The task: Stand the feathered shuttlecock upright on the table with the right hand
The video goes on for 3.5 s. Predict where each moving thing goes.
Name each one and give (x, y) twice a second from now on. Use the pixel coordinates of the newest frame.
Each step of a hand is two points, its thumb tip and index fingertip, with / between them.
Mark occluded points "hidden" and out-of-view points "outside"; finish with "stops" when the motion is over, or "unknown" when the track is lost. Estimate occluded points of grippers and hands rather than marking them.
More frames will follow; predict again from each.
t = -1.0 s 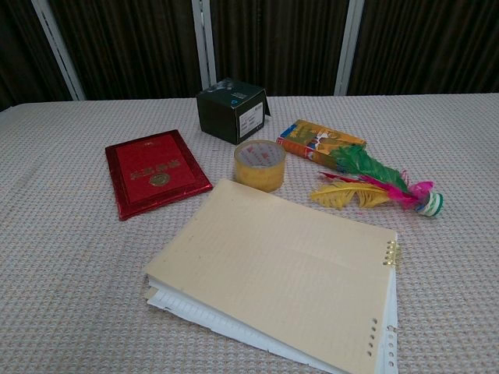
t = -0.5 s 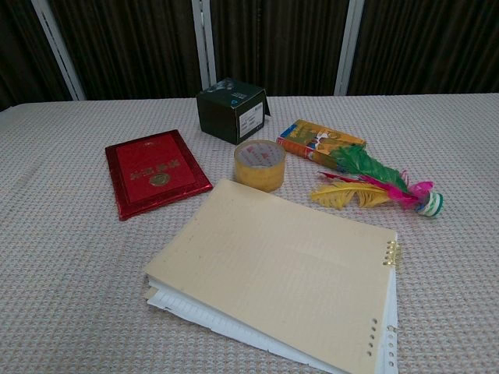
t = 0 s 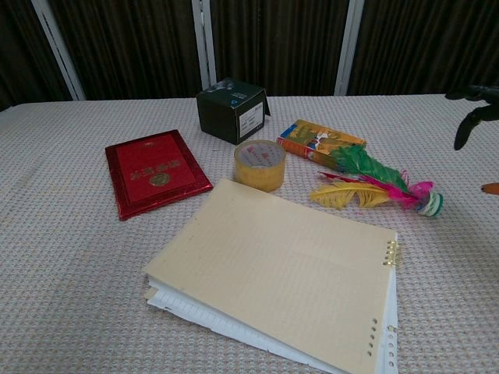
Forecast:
colorful feathered shuttlecock: (377, 184) (377, 184) (377, 184) (377, 182) (399, 167) (470, 156) (474, 168) (469, 168)
five-fingered robot hand: (482, 188)/(457, 148) (410, 209)/(383, 172) (374, 210)/(347, 177) (363, 205)/(352, 189) (377, 170)/(371, 138) (481, 116)/(484, 108) outside outside

